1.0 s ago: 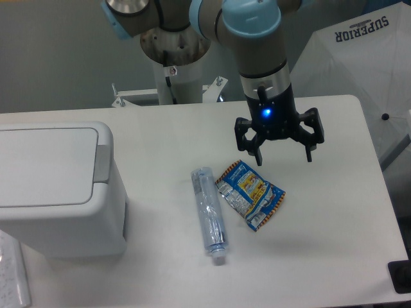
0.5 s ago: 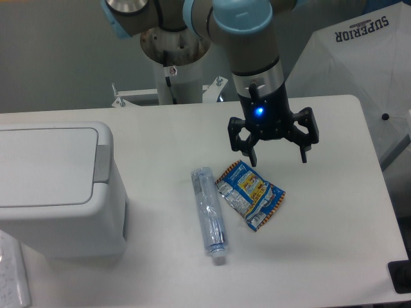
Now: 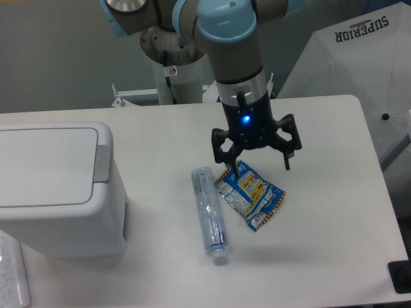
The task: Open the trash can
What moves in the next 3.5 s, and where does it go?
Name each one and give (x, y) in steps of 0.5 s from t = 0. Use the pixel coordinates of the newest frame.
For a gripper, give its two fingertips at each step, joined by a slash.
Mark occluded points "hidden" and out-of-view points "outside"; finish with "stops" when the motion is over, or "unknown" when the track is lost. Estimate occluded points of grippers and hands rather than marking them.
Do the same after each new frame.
gripper: (285, 167)/(239, 175) (247, 179)/(200, 188) (204, 177)/(155, 183) (172, 168)/(123, 171) (163, 161)/(115, 163) (161, 162)/(112, 164) stops

